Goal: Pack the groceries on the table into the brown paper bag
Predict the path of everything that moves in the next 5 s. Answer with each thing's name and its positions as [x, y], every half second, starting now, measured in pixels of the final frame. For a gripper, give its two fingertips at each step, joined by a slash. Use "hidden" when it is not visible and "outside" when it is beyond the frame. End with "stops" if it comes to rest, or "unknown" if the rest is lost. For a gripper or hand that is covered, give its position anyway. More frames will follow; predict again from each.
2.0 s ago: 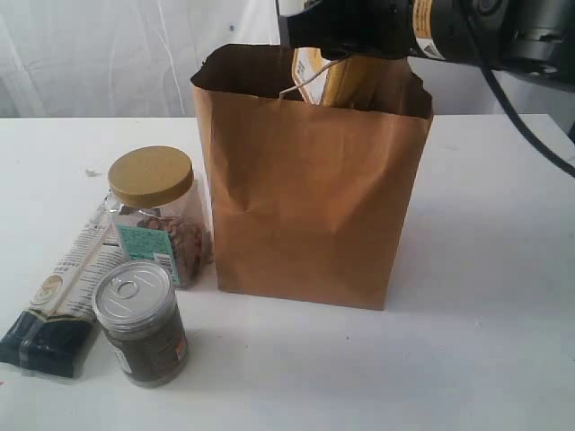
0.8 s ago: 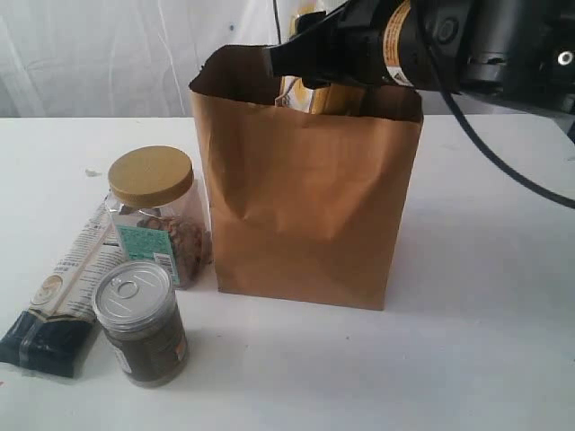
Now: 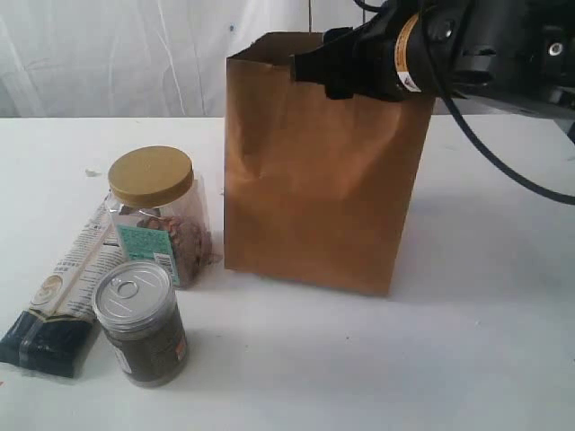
robot's right gripper: [321, 68]/[379, 62] [323, 40]/[384, 39] outside outside outside outside outside outside outside stops

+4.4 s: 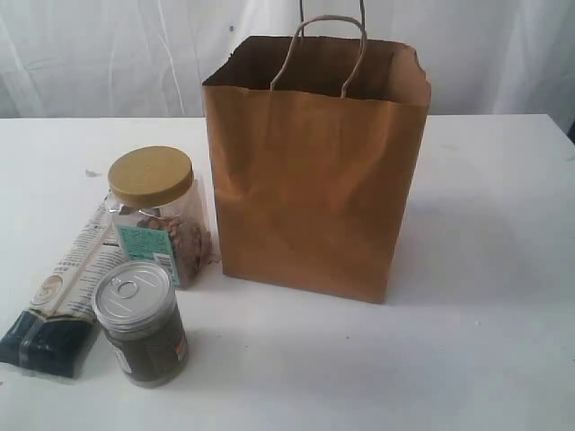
robot's left gripper: outside outside outside outside outside [27, 253]/[30, 254] [125, 250]/[134, 282] [137, 236]/[162, 304] [135, 233]/[157, 303] [136, 276]/[155, 341] [101, 295]/[120, 342]

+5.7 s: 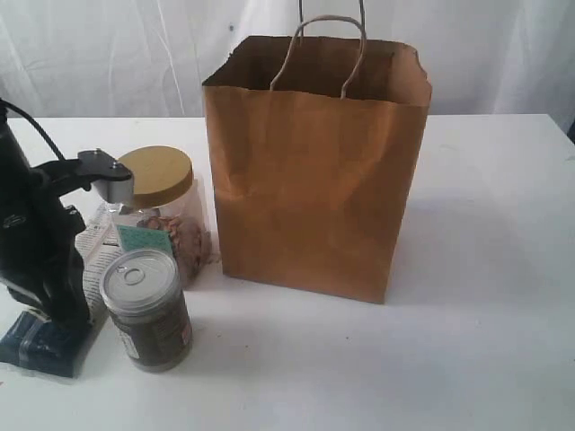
dark can with silver pull-tab lid: [146, 310] [146, 310] [146, 310] [146, 310] [146, 309] [148, 305] [148, 297] [117, 289] [133, 127] [241, 0] [269, 11]
robot's left gripper: [77, 321]/[80, 323] [81, 305]/[84, 307] [71, 163]/[74, 164] [111, 224]/[131, 301] [131, 251]/[157, 320] [137, 262]/[161, 330] [144, 260]/[170, 310] [96, 279]/[129, 328] [70, 68]/[131, 96] outside outside

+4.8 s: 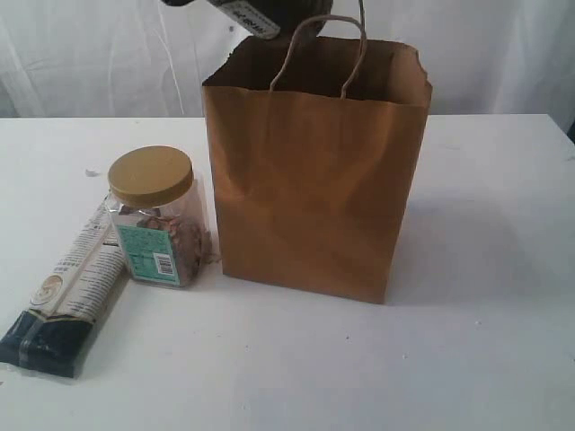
dark can with silver pull-tab lid: [266, 0] [274, 27] [273, 39] [274, 57] [275, 81] [272, 82] hidden hidden hidden hidden hidden
robot's left gripper: outside outside/[272, 10] [233, 19]/[277, 37] [238, 45]/[281, 62] [250, 80]/[288, 97] [248, 76]/[287, 93] [245, 77]/[287, 98] [243, 84]/[284, 109] [229, 28]/[272, 64] outside/[230, 32] [45, 5]/[100, 68]

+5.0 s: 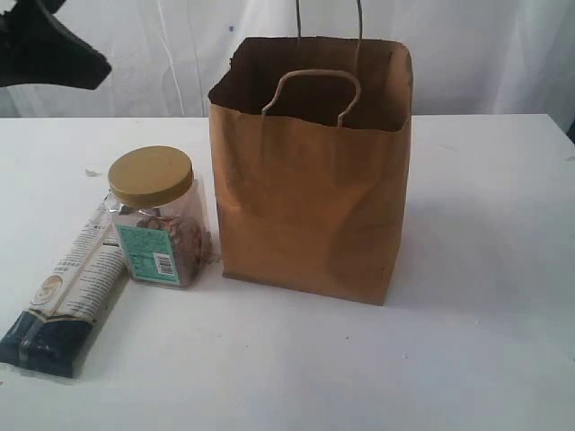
clear nut jar with gold lid: [158, 216] [158, 216] [158, 216] [158, 216] [158, 216] [159, 216] [160, 216] [159, 214] [156, 209] [155, 207] [158, 189]
robot's left gripper: [45, 5]/[100, 68] [54, 185]/[126, 195] [27, 268]/[95, 274] [99, 256]/[154, 280] [97, 245]/[165, 270] [95, 239]/[167, 262] [121, 239]/[188, 257] [139, 229]/[202, 248] [129, 221]/[194, 226] [133, 235]/[191, 240] [136, 198]/[194, 198]

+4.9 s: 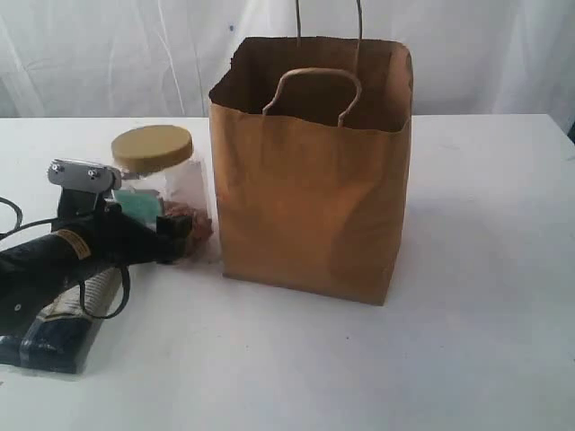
clear nut jar with gold lid: [161, 197] [145, 156] hidden hidden hidden hidden [297, 5] [308, 17] [310, 26] [308, 35] [313, 50]
robot's left gripper: [137, 220]/[195, 222] [112, 172]/[176, 175] [82, 134]/[152, 138] outside outside outside outside/[268, 15] outside/[278, 45] outside/[266, 66] outside/[269, 61] [275, 20]/[276, 84]

